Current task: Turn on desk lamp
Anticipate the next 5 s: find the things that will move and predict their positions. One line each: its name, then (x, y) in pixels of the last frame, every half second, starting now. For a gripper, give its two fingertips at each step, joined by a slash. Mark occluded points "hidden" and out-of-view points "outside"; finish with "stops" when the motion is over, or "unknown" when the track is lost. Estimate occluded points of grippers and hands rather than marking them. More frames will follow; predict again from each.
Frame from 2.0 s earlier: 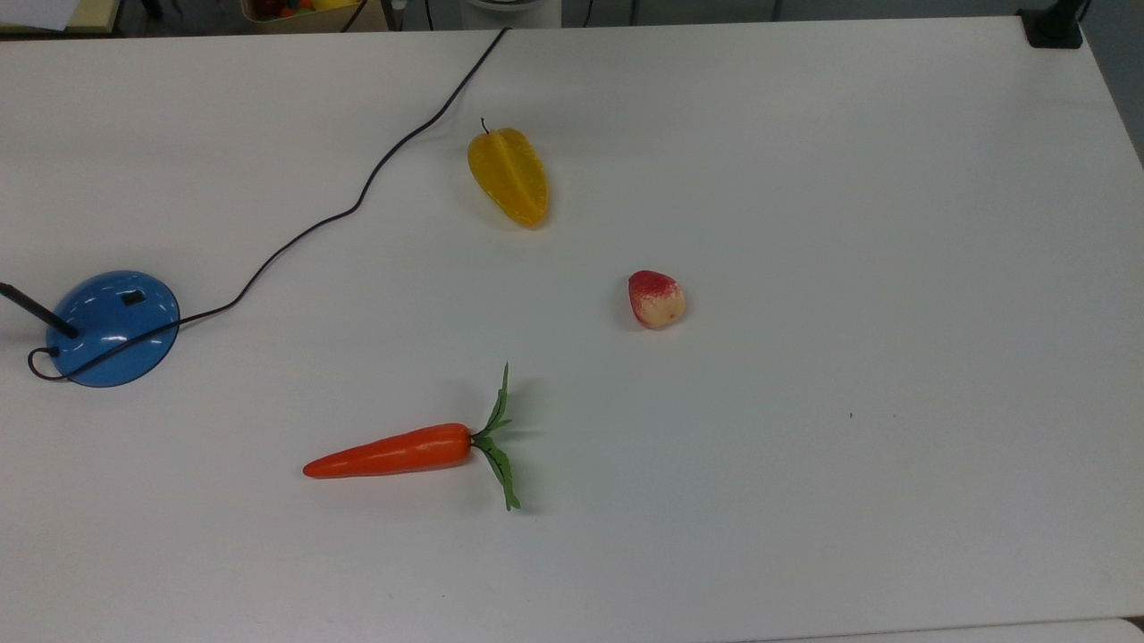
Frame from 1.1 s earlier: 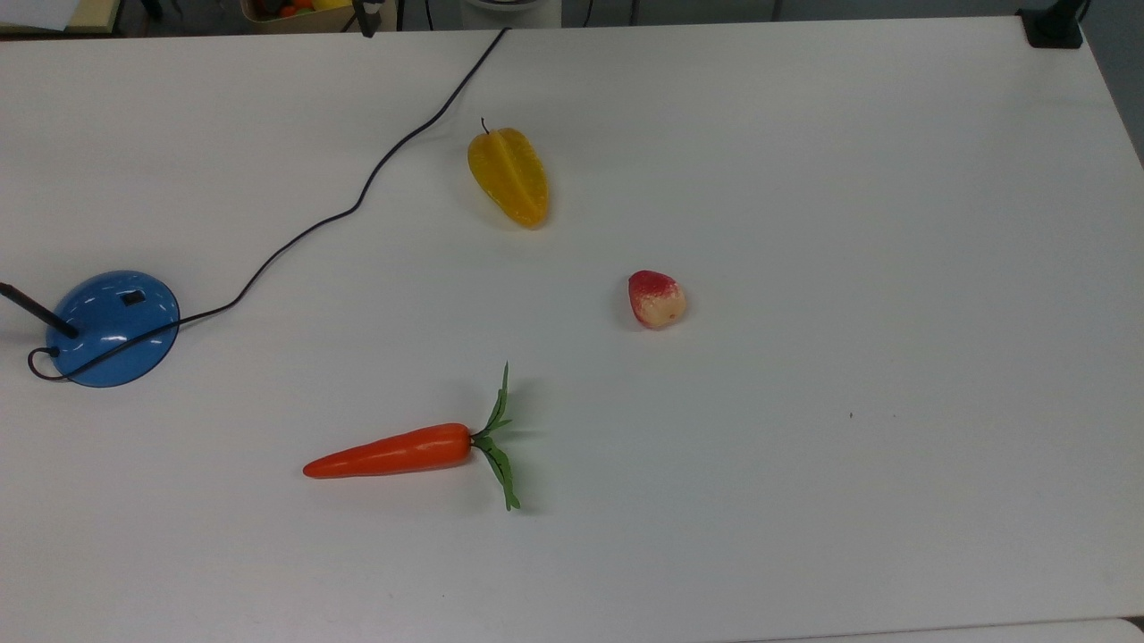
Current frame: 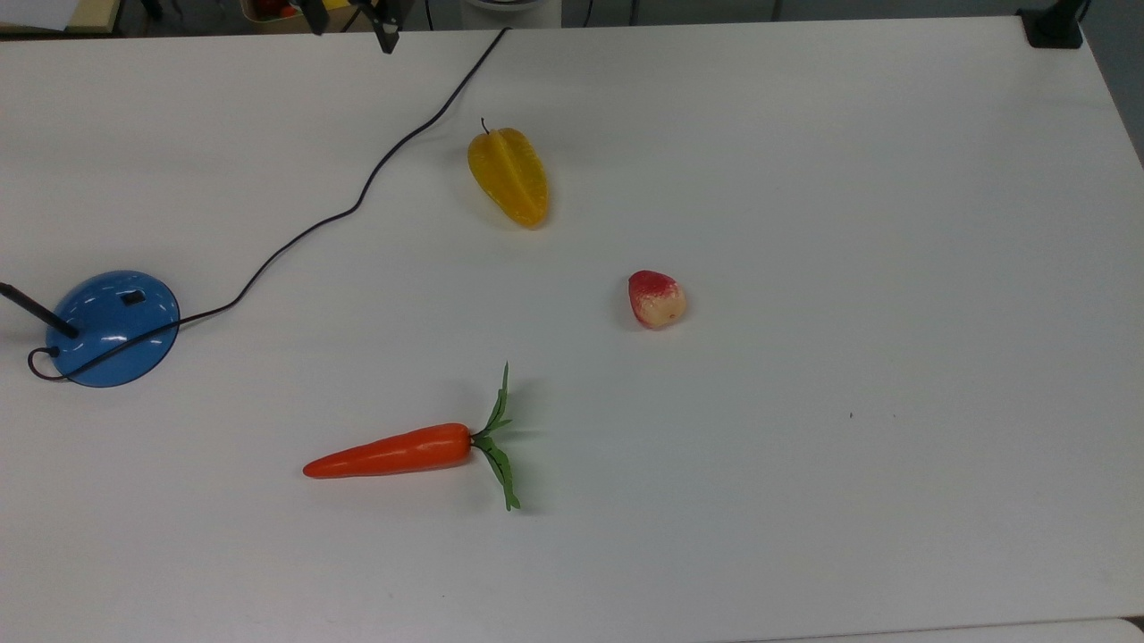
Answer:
gripper: (318, 30)/(383, 44) (310, 98)/(311, 98) (153, 161)/(153, 161) (115, 208)/(115, 209) (99, 249)/(100, 249) (82, 282)/(82, 282) (86, 288)/(86, 288) (109, 301)/(110, 302) (115, 304)/(116, 305) stops

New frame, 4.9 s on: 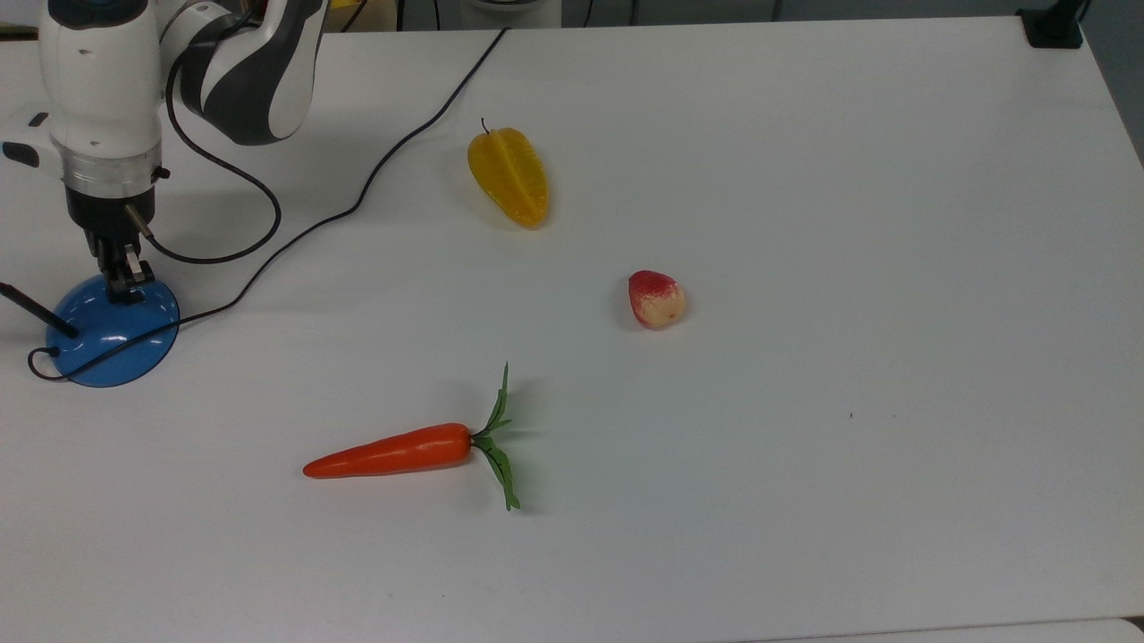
gripper: (120, 306)/(120, 307) (122, 308)/(122, 308) (122, 308)/(122, 308) (121, 308)/(122, 308) (121, 308)/(121, 308) (118, 307)/(118, 308) (114, 309)/(114, 309) (113, 309)/(114, 309) (136, 306)/(136, 307) (277, 208)/(277, 208) (376, 90)/(382, 91)

